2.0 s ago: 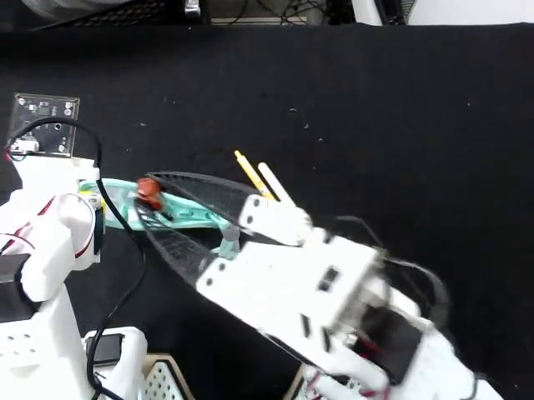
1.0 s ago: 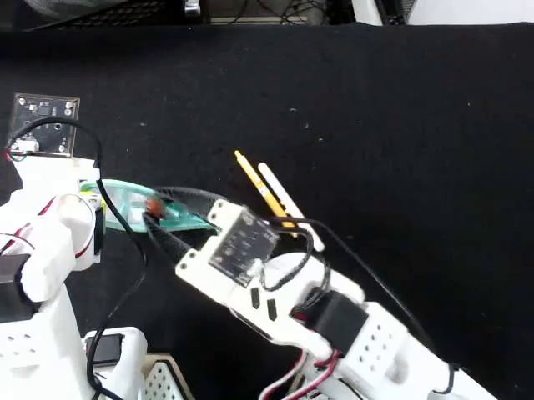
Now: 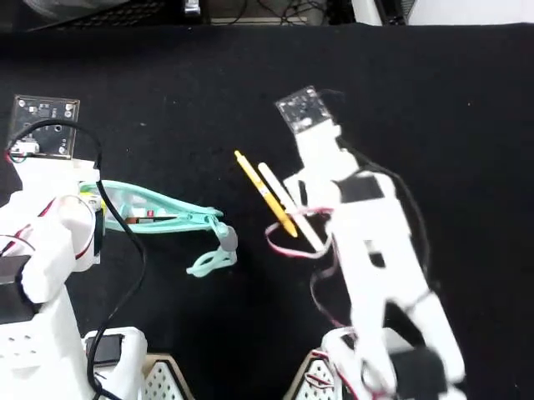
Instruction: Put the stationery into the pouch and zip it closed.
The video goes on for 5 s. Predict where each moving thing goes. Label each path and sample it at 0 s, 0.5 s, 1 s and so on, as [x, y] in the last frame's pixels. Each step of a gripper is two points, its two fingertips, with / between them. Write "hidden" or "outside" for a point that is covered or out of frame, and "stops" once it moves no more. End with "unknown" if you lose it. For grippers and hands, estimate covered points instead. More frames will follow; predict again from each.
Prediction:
white pen: [291, 207] hidden hidden [345, 201] [345, 195] hidden hidden hidden hidden [173, 202] [154, 217]
right gripper: [274, 190]/[307, 168] [269, 191]/[292, 177] [277, 190]/[289, 182] [324, 189]/[334, 183] [337, 186]/[347, 180] [337, 177]/[348, 170] [336, 164]/[348, 157] [319, 159]/[332, 149] [238, 182]/[251, 165] [156, 205]/[171, 181] [156, 227]/[180, 181]

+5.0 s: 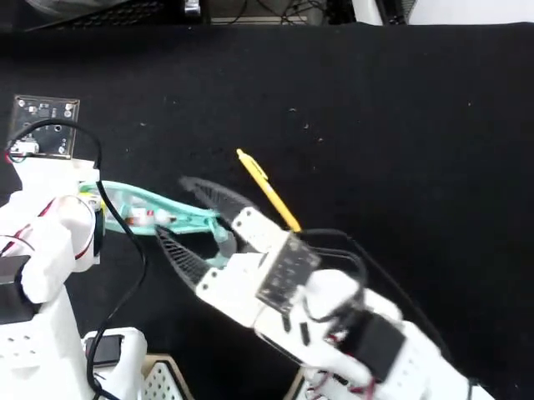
yellow pen: [270, 192] [270, 192] [270, 192] hidden [337, 190] [353, 222] [336, 188] [327, 170] [331, 172] [335, 174] [255, 214]
right gripper: [156, 227]/[180, 181] [271, 168]/[290, 152] [266, 193]/[290, 175] [266, 198]/[280, 189] [322, 198]/[332, 191] [350, 227]/[360, 220] [331, 192]/[342, 185] [323, 175]/[334, 169] [320, 172]/[335, 162] [318, 169]/[336, 156] [250, 203]/[270, 179]

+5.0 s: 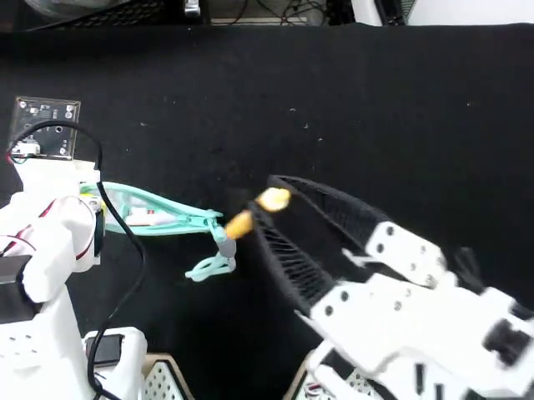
teal mesh zipper pouch: [151, 210] [151, 213] [151, 213] [151, 213] [151, 213] [149, 214] [147, 209] [146, 202] [165, 196] [184, 190] [199, 185]
red-capped pen: [151, 223] [151, 226] [151, 226] [151, 226] [151, 226] [151, 226] hidden hidden hidden hidden [204, 212]
white pen: [150, 218] [149, 220] [148, 220] [147, 220] [147, 220] [147, 220] hidden hidden hidden hidden [203, 203]
yellow pen: [255, 214] [184, 205] [173, 210] [162, 216] [152, 221] [155, 224] hidden hidden hidden hidden [182, 188]
left gripper: [83, 190]/[88, 195] [82, 190]/[88, 195] [82, 191]/[88, 196] [83, 192]/[89, 197] [83, 193]/[89, 198] [80, 190]/[86, 194] [79, 185]/[86, 189] [78, 179]/[85, 183] [78, 178]/[98, 180] [77, 176]/[110, 176] [78, 178]/[121, 177]
right gripper: [250, 203]/[270, 179] [169, 204]/[183, 177] [188, 210]/[208, 178] [207, 216]/[233, 180] [225, 222]/[258, 182] [211, 212]/[241, 183] [193, 211]/[217, 181] [174, 212]/[192, 177] [194, 200]/[208, 175] [214, 188]/[224, 173] [230, 178]/[236, 171]

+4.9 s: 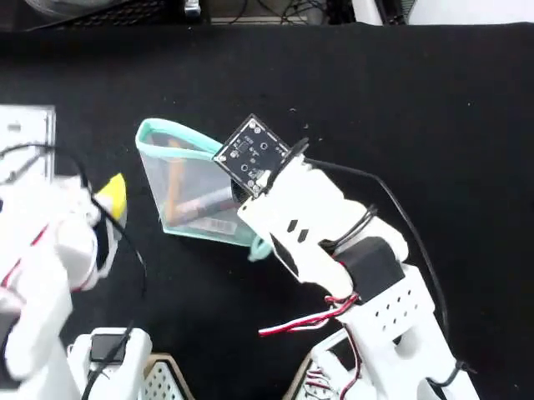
teal mesh zipper pouch: [199, 185] [195, 191] [189, 201] [190, 201] [192, 201] [195, 206] [199, 209] [199, 210] [200, 212] [195, 213] [198, 201]
red-capped pen: [204, 212] [202, 216] [199, 223] [199, 223] [199, 224] [199, 225] hidden hidden hidden hidden [204, 224]
white pen: [203, 202] [201, 210] [199, 219] [199, 219] [199, 219] [199, 215] [199, 207] [197, 208] [200, 216] [198, 219] [202, 219]
yellow pen: [174, 180] [195, 209] [191, 217] [191, 218] [191, 219] [191, 220] hidden hidden hidden hidden [197, 193]
left gripper: [77, 175]/[120, 173] [88, 182]/[129, 182] [90, 177]/[130, 175] [82, 165]/[124, 161] [98, 153]/[135, 151] [136, 164]/[157, 167] [150, 168]/[158, 171] [151, 168]/[158, 172] [152, 169]/[160, 172] [111, 167]/[142, 169] [110, 195]/[151, 198]
right gripper: [230, 178]/[236, 171] [228, 193]/[234, 186] [226, 217]/[232, 209] [228, 219]/[234, 212] [228, 220]/[233, 212] [240, 233]/[247, 220] [257, 251]/[268, 230] [251, 250]/[260, 235] [261, 259]/[268, 249] [256, 249]/[263, 234] [249, 212]/[255, 200]

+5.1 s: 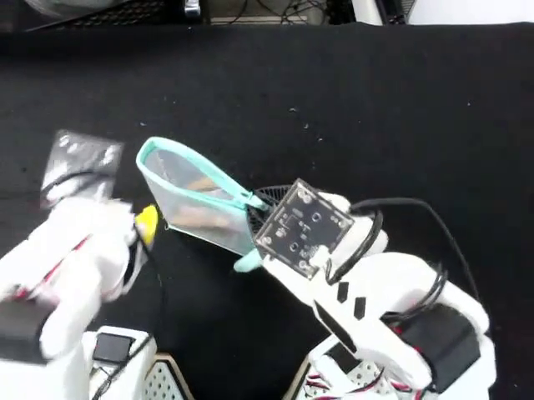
teal mesh zipper pouch: [199, 198] [203, 190] [192, 195] [189, 199] [190, 201] [189, 201] [188, 201] [198, 208] [207, 215] [217, 221] [216, 225]
white pen: [204, 219] [213, 203] hidden hidden hidden hidden hidden [212, 225] [218, 227] [224, 230] [225, 232]
yellow pen: [197, 193] [205, 198] hidden [194, 213] [196, 214] [195, 214] [195, 216] [206, 225] [212, 230] [218, 234] [219, 237]
left gripper: [113, 202]/[154, 205] [131, 160]/[168, 162] [130, 196]/[168, 198] [129, 207]/[174, 213] stops
right gripper: [248, 204]/[254, 193] [232, 241]/[240, 232] [199, 210]/[206, 198] [189, 188]/[196, 176] [224, 260]/[239, 227] [221, 279]/[244, 242] [216, 261]/[231, 240] [236, 266]/[248, 251] [245, 273]/[257, 254] [254, 280]/[265, 258] [258, 284]/[268, 264]

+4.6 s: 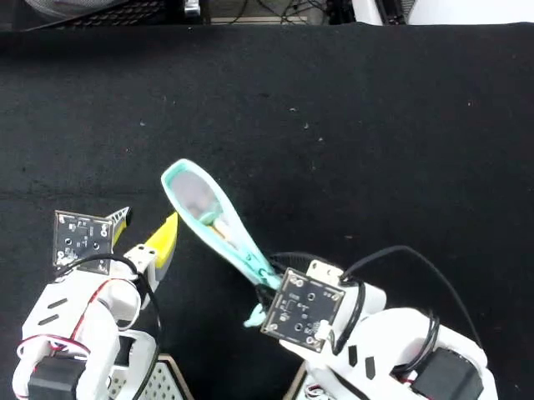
teal mesh zipper pouch: [219, 223] [216, 225] [213, 228] [214, 228] [210, 219] [196, 211] [188, 211] [195, 210] [190, 206] [183, 195] [181, 193]
left gripper: [130, 208]/[177, 212] [130, 208]/[176, 213] [130, 208]/[175, 214] [131, 208]/[176, 215] [140, 220]/[187, 231] [147, 229]/[194, 245] [145, 231]/[193, 249] [140, 211]/[187, 227] [144, 203]/[182, 218] [152, 207]/[167, 213] [153, 208]/[164, 211]
right gripper: [256, 282]/[267, 258] [258, 285]/[268, 266] [261, 288]/[269, 273] [267, 286]/[276, 268] [232, 225]/[239, 211] [191, 196]/[199, 184] [175, 205]/[181, 194] [183, 215]/[190, 205] [184, 216]/[191, 206] [184, 216]/[191, 206] [183, 194]/[190, 184]

